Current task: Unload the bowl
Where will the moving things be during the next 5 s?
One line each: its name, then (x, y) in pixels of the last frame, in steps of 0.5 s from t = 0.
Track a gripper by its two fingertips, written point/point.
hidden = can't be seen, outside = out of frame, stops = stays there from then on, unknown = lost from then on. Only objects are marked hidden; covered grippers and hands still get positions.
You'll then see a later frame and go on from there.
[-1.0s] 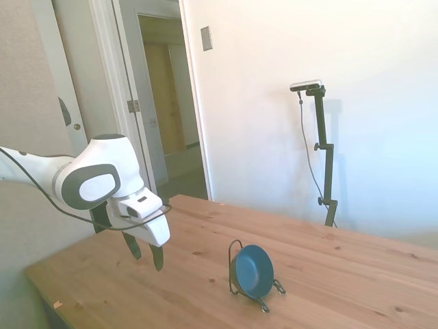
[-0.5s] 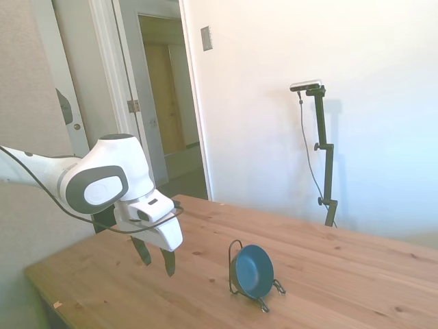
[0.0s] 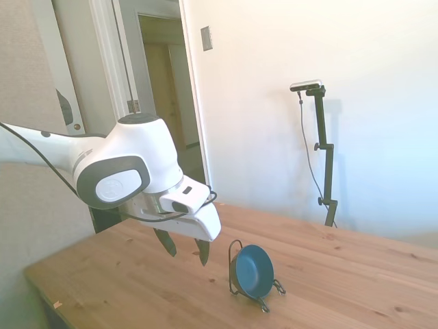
blue bowl: (252, 271) (252, 271) (252, 271) (252, 271) (252, 271) (252, 271) (251, 272) (257, 269) (231, 264) (207, 276) (182, 289)
gripper: (203, 262)/(175, 254) (235, 262)/(202, 253) (254, 270)/(221, 263) (248, 272)/(215, 266) (246, 267)/(213, 262) (239, 269)/(216, 265) (234, 269)/(227, 267) (234, 266)/(234, 266) (204, 259)/(204, 259) (154, 277)/(154, 277) (151, 291)/(151, 291)

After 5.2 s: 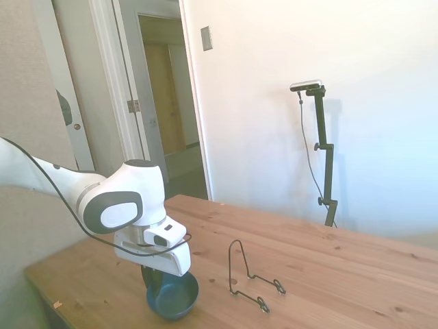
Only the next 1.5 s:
gripper: (155, 293)/(155, 293) (160, 293)/(160, 293) (164, 297)/(161, 296) (172, 302)/(159, 297)

